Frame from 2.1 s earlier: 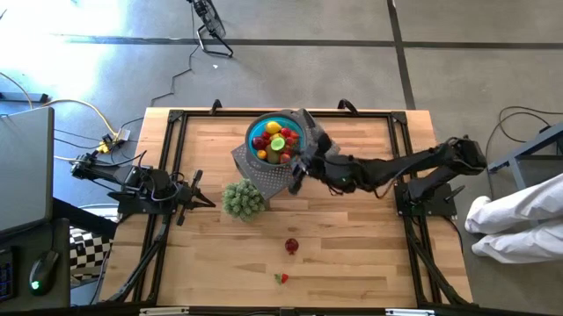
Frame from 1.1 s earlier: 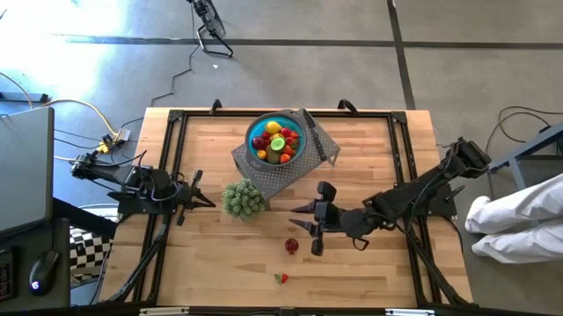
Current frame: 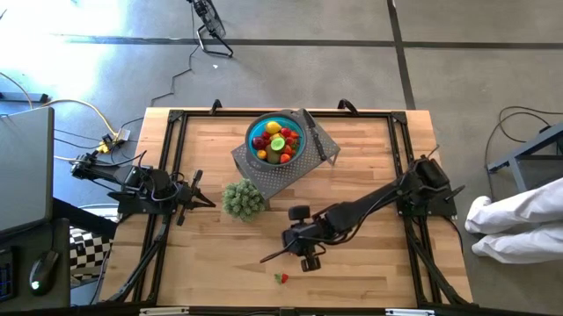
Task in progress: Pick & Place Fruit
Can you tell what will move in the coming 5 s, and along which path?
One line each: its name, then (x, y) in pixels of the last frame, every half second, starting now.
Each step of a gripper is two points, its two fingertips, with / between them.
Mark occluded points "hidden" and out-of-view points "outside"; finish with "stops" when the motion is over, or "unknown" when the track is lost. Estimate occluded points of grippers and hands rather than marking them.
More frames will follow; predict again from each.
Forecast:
dark red pomegranate: hidden (291, 246) hidden hidden hidden hidden hidden hidden (284, 193) (285, 155) (287, 133)
robot's right gripper: (292, 246)/(290, 240) (289, 244)/(287, 230) (285, 257)/(280, 239) (290, 257)/(286, 239) (292, 254)/(289, 237) (291, 254)/(288, 237) (291, 252)/(288, 239) (284, 246)/(282, 233) (282, 202)/(283, 188) (279, 154)/(284, 142) (284, 138)/(290, 128)

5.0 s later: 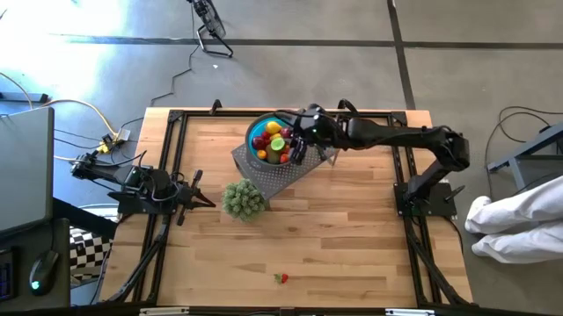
robot's right gripper: (284, 138)/(290, 128) (289, 138)/(296, 126) (287, 143)/(294, 126) (285, 181)/(288, 162) (277, 220)/(279, 200) (264, 242)/(266, 221) (269, 280)/(266, 260) (275, 289)/(272, 276) (274, 286)/(272, 273) stops

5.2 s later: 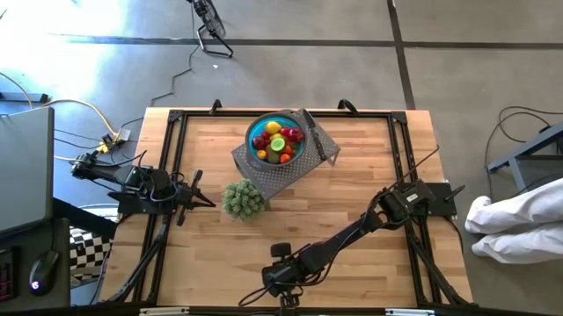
strawberry with green leaves: hidden hidden hidden (256, 205) (259, 141) (266, 131) (266, 134) stops
robot's right gripper: (275, 283)/(274, 278) (275, 280)/(275, 280) (265, 264)/(265, 263) (255, 192)/(255, 192) (257, 133)/(257, 133) (263, 126)/(263, 126) (266, 129)/(266, 128) (270, 134)/(271, 129) (285, 157)/(285, 156) (283, 173)/(283, 173) (293, 182)/(293, 182)

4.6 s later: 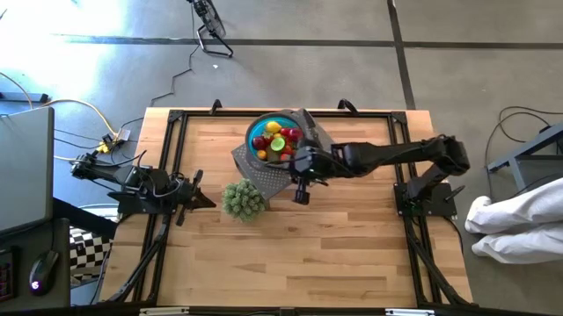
robot's left gripper: (216, 206)/(216, 206) (217, 203)/(217, 204) (216, 193)/(216, 193) (215, 188)/(215, 188) stops
robot's right gripper: (284, 175)/(284, 175) (296, 182)/(296, 182) (320, 175)/(320, 175) (339, 171)/(339, 171) (352, 171)/(352, 171) (363, 168)/(363, 168) (374, 162)/(374, 162) (367, 165)/(367, 165) (354, 178)/(354, 178) stops

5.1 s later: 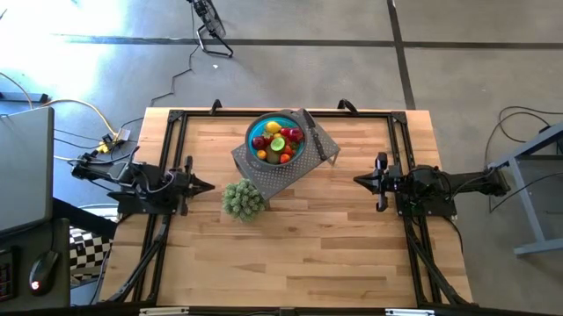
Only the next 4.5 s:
robot's left gripper: (216, 187)/(215, 187) (213, 200)/(213, 200) (218, 205)/(218, 205) stops

